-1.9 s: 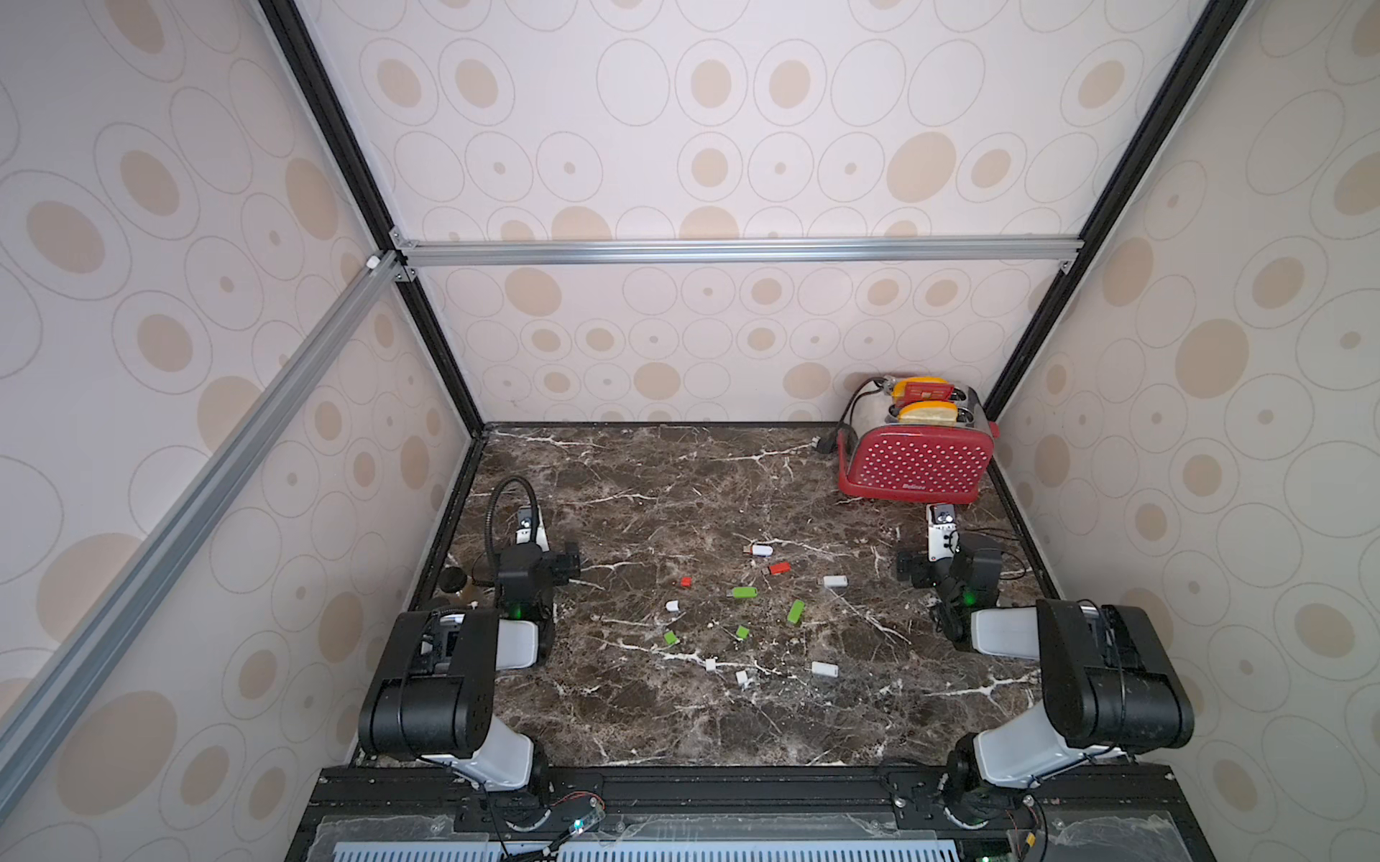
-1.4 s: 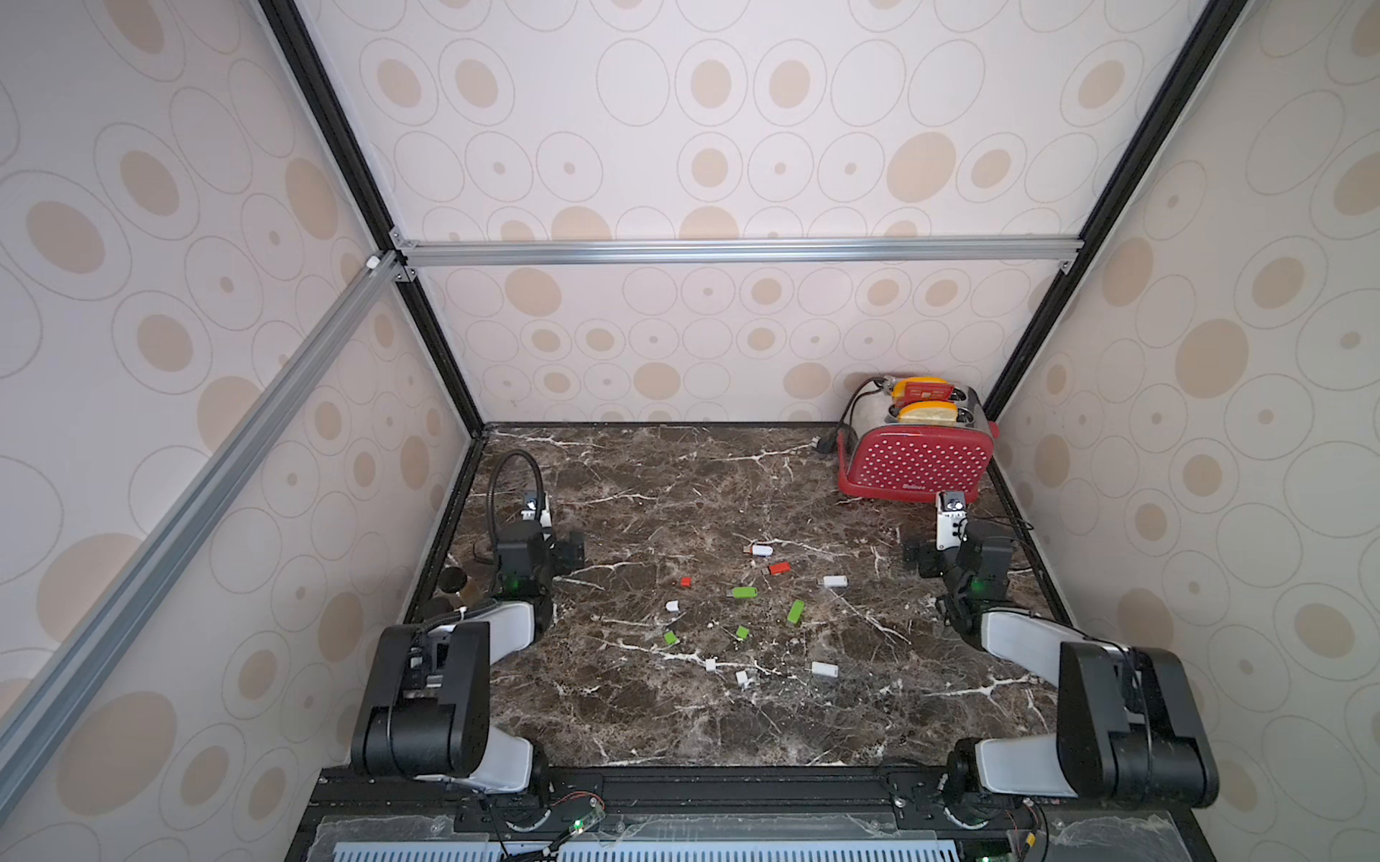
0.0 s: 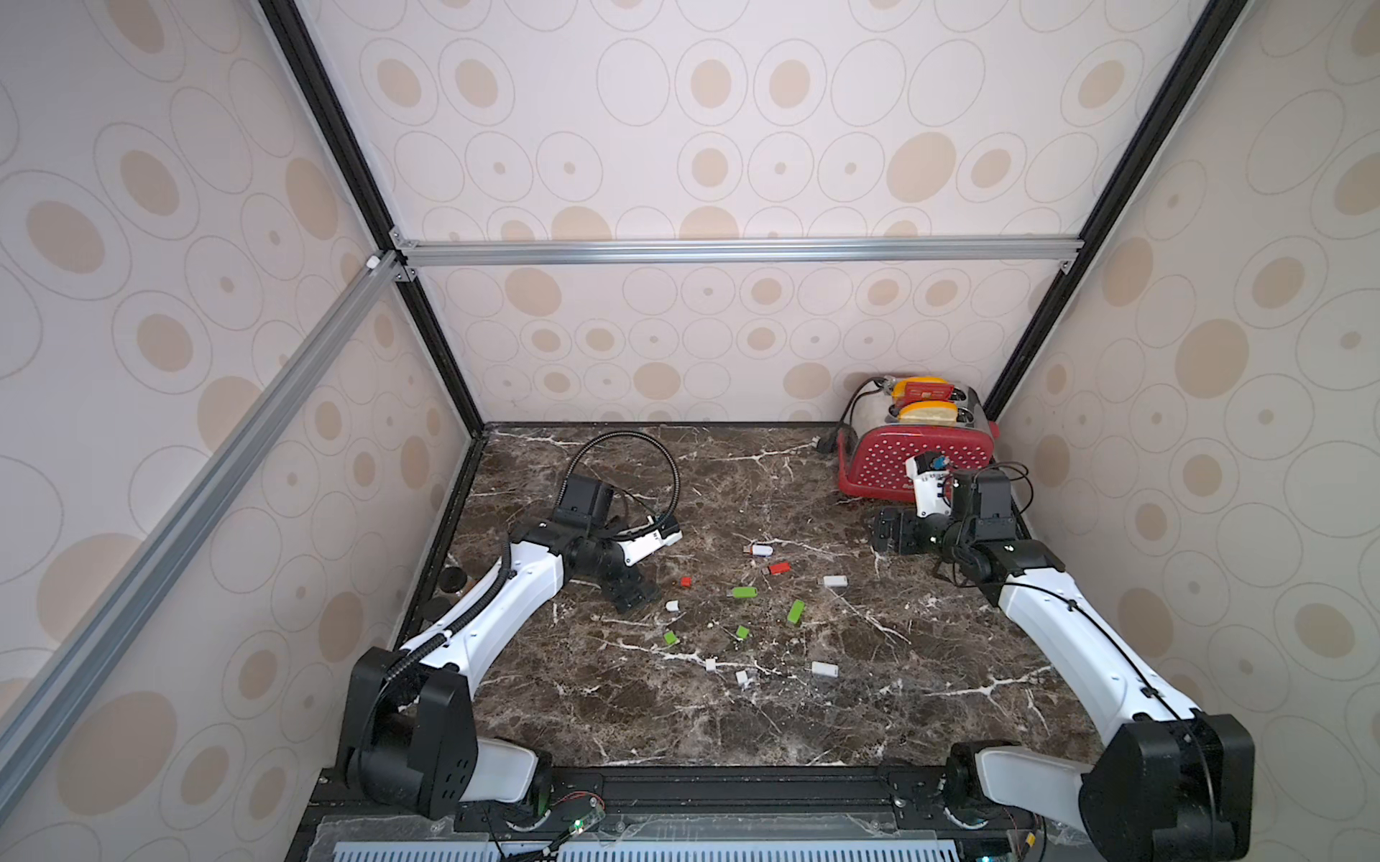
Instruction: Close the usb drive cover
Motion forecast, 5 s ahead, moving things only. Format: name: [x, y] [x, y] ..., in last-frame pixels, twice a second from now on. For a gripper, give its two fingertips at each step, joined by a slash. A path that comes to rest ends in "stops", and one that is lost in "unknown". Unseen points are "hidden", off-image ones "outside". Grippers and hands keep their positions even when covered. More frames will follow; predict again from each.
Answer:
robot's left gripper: [641, 551]/[663, 594] [663, 578]/[674, 612] [670, 589]/[676, 615] [673, 597]/[677, 614] [674, 598]/[676, 611] [675, 597]/[677, 610] [674, 598]/[676, 608] [674, 601]/[675, 608] [674, 601]/[675, 607] [686, 593]/[687, 599] [709, 554]/[711, 559]
robot's right gripper: [864, 516]/[911, 521] [852, 522]/[898, 523] [845, 527]/[890, 527] [844, 529]/[889, 528] [844, 529]/[888, 529] [844, 531]/[888, 530] [843, 531]/[888, 531] [842, 531]/[886, 531] [836, 531]/[879, 532] [801, 528]/[824, 547] [757, 532]/[770, 552]

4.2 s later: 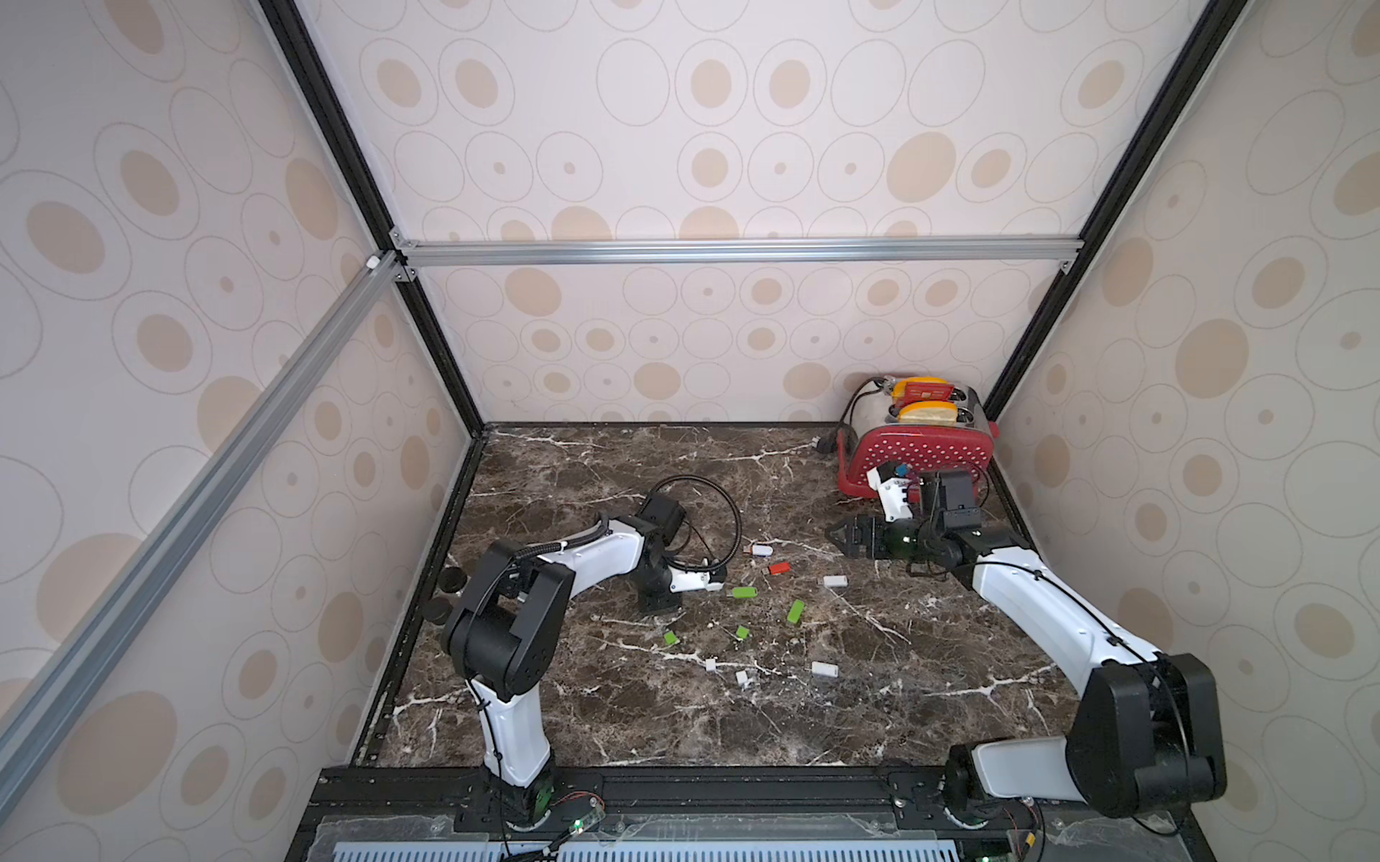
white USB cap: hidden hidden hidden hidden hidden hidden hidden [744, 511] [731, 493] [711, 478] [702, 476]
robot's left gripper: [677, 603]/[678, 609] [695, 576]/[697, 581] [715, 556]/[717, 561] [721, 548]/[724, 554] [724, 555]/[727, 560] [724, 552]/[726, 558] [723, 550]/[726, 557] [693, 522]/[713, 543] [693, 487]/[706, 478] stops
robot's right gripper: [827, 531]/[862, 539] [787, 527]/[804, 550] [746, 534]/[756, 552] [727, 546]/[734, 559] [726, 549]/[731, 558] [726, 548]/[729, 554] [727, 550]/[728, 552] [751, 526]/[751, 527] [744, 490]/[744, 491] [717, 478]/[717, 480] [706, 475]/[706, 476]

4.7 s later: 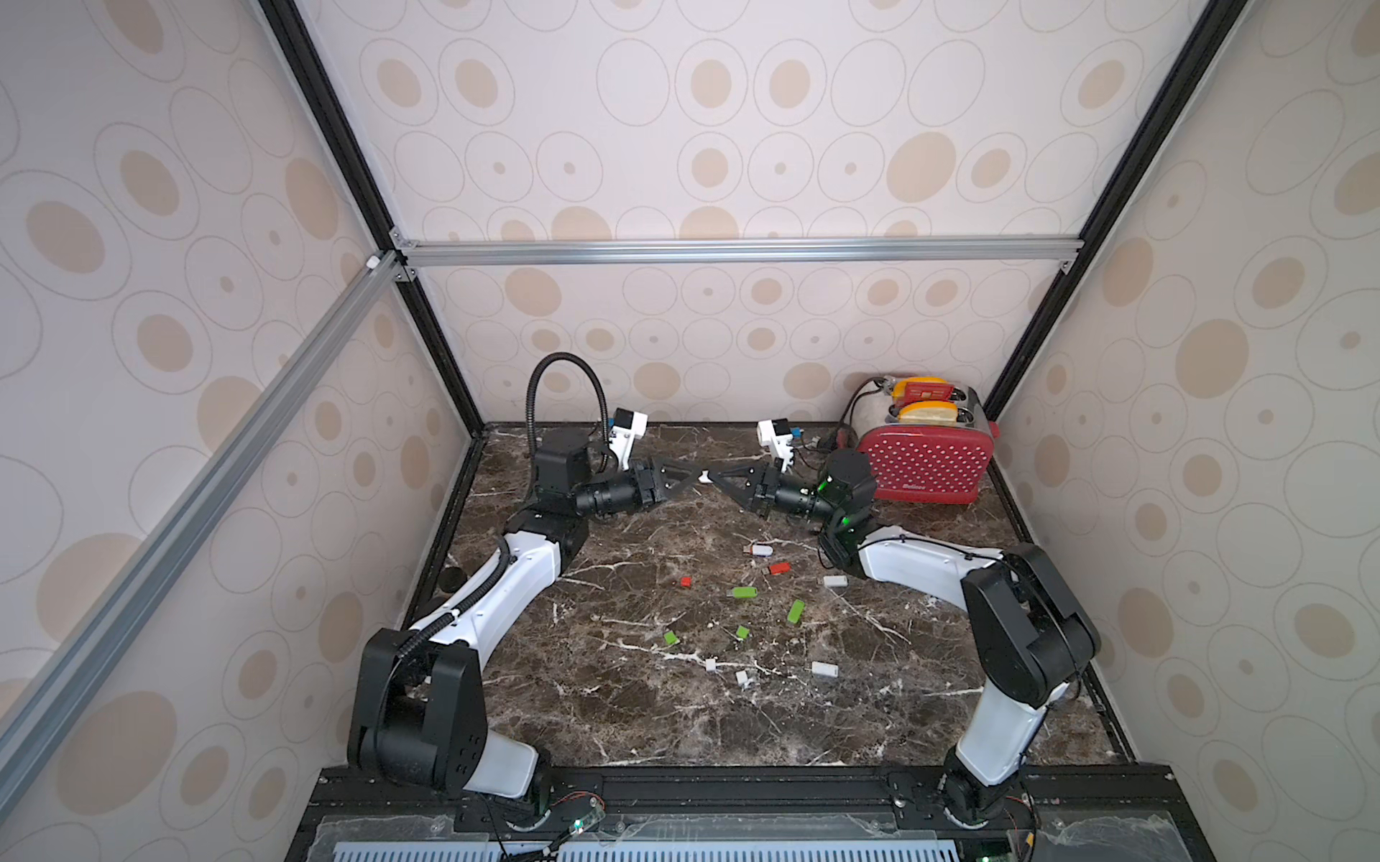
white USB cap: [703, 476] [701, 476] [698, 476] [696, 476] [696, 476] [696, 476] [696, 476] [690, 489] [681, 505] [673, 522] [674, 526]
robot's left gripper: [690, 481]/[698, 473] [692, 478]/[699, 470] [695, 475]/[700, 470] [699, 482]/[702, 479] [699, 483]/[702, 478] [697, 483]/[700, 479] [697, 481]/[698, 480] [695, 485]/[696, 484] [676, 504]/[677, 503] [665, 524]/[666, 522] [667, 533]/[667, 531]
robot's right gripper: [709, 477]/[709, 478] [705, 474]/[705, 476] [703, 476]/[703, 478] [703, 476]/[703, 478] [703, 476]/[703, 478] [703, 477]/[703, 479] [704, 477]/[704, 478] [712, 474]/[711, 488] [763, 466]/[790, 463] [775, 523]/[800, 506] [759, 552]/[776, 533]

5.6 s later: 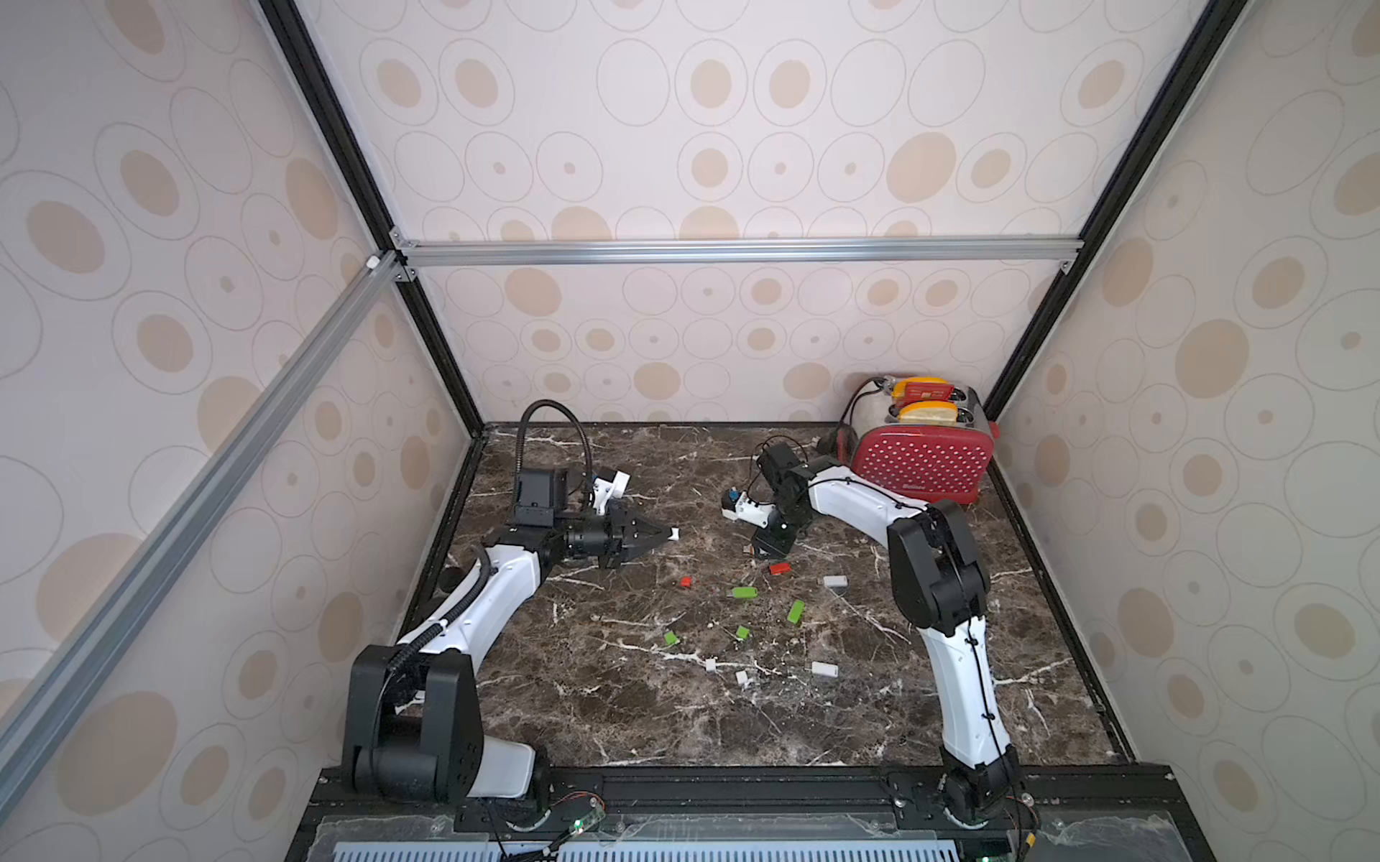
white USB cap: [675, 532] [675, 534] [675, 537] [686, 545] [696, 553] stops
white USB drive: [761, 550] [758, 546] [755, 543] [729, 554] [719, 558] stops
robot's left gripper: [667, 535]/[668, 533] [667, 535]/[667, 533] [667, 538]/[668, 536] [680, 547]/[680, 545] [691, 555]/[692, 554] [690, 552]/[691, 551] [686, 553]/[686, 552] [689, 553]/[690, 552] stops
robot's right gripper: [758, 558]/[767, 547] [763, 556]/[766, 551] [759, 548]/[762, 543] [736, 560]/[737, 553] [724, 564]/[725, 557] stops

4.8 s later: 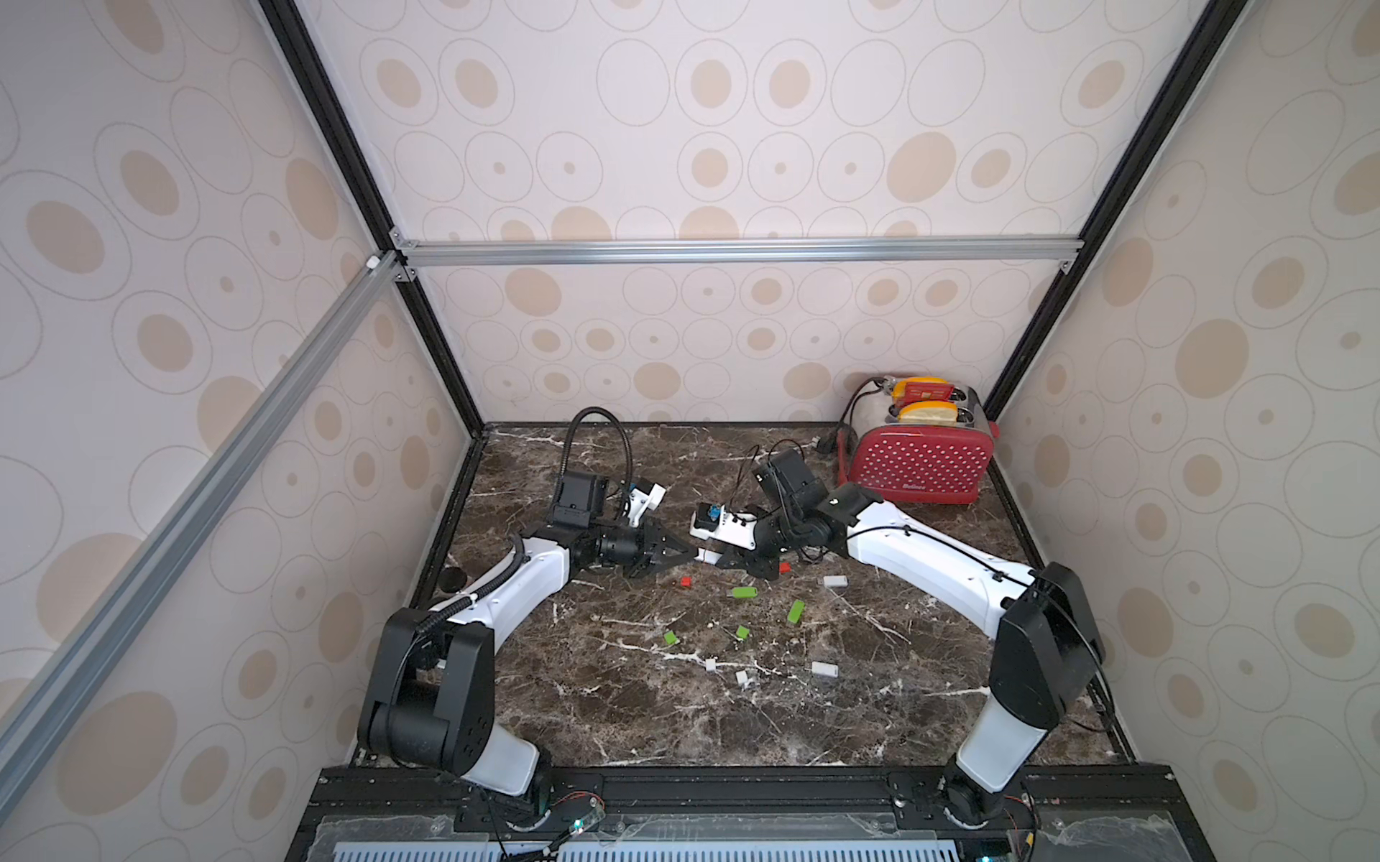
white USB cap: [701, 554] [701, 547] [724, 524] [742, 527] stops
white USB drive: [709, 558] [712, 552] [735, 528] [753, 530] stops
robot's left gripper: [696, 554]/[697, 553] [697, 548]/[698, 547] [654, 542]/[673, 520] [623, 551]/[657, 551] [607, 559]/[646, 568] [605, 564]/[645, 575] [613, 555]/[648, 584] [629, 552]/[651, 596] [651, 563]/[659, 605] [676, 553]/[676, 584] [683, 566]/[682, 590]
robot's right gripper: [719, 564]/[720, 557] [718, 559]/[720, 552] [748, 537]/[750, 530] [768, 533]/[770, 527] [769, 539]/[771, 533] [768, 541]/[772, 527] [776, 540]/[787, 517] [780, 531]/[803, 504] [792, 549]/[822, 524] stops

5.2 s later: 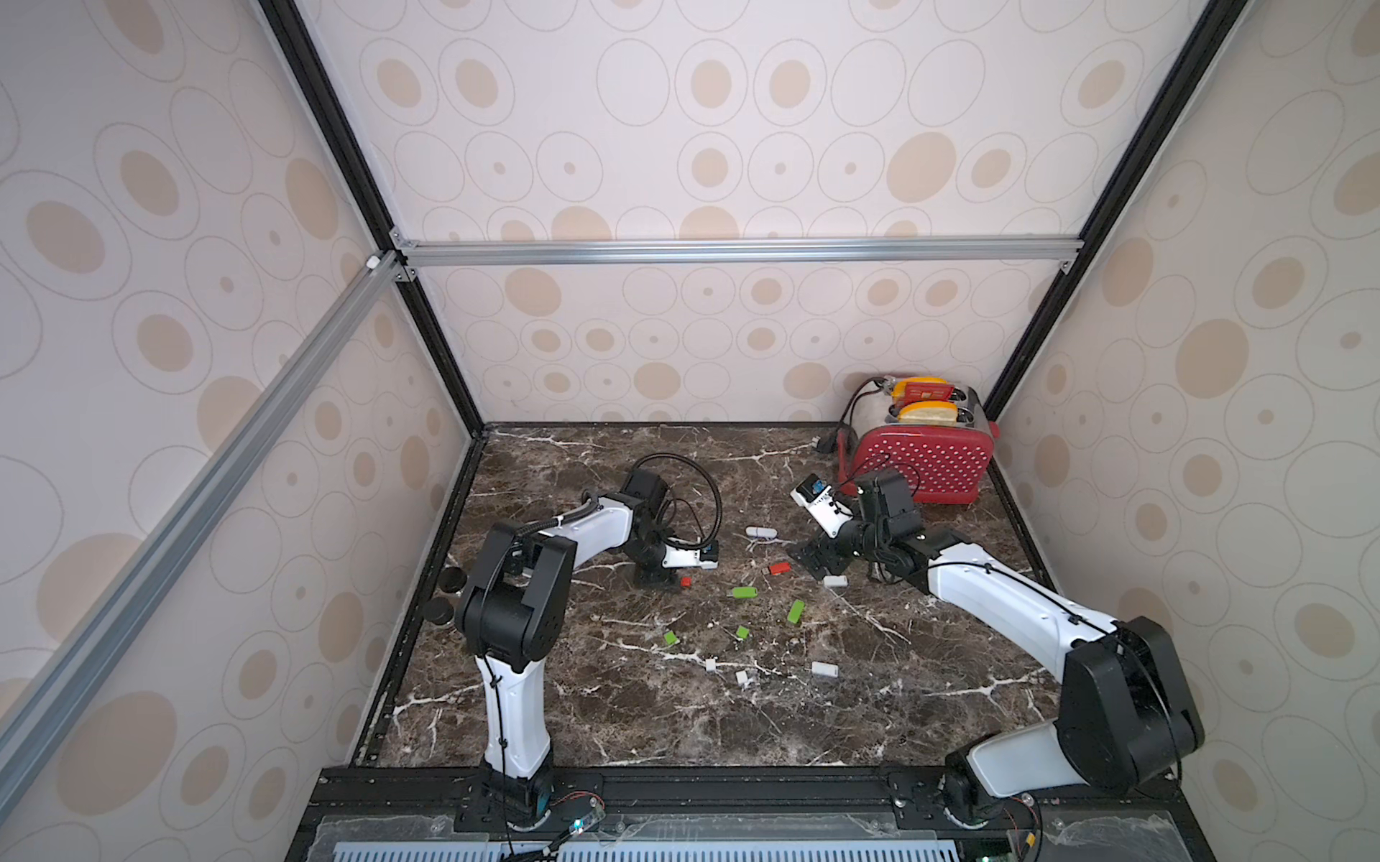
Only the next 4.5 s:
red USB cap: [686, 580] [686, 580] [686, 580] [687, 580] [689, 578] [693, 561] [708, 544] [727, 530] hidden hidden
robot's left gripper: [682, 569]/[681, 589] [684, 573]/[684, 589] [688, 573]/[687, 584] [687, 575]/[687, 582] [688, 574]/[687, 581] [692, 556]/[693, 564] [715, 541]/[717, 548] [724, 526]/[726, 533] stops
robot's right gripper: [789, 549]/[821, 523] [789, 549]/[821, 523] [789, 549]/[821, 523] [789, 549]/[821, 523] [779, 548]/[810, 537] [754, 541]/[767, 551] [738, 534]/[746, 546] [734, 529]/[739, 540] stops

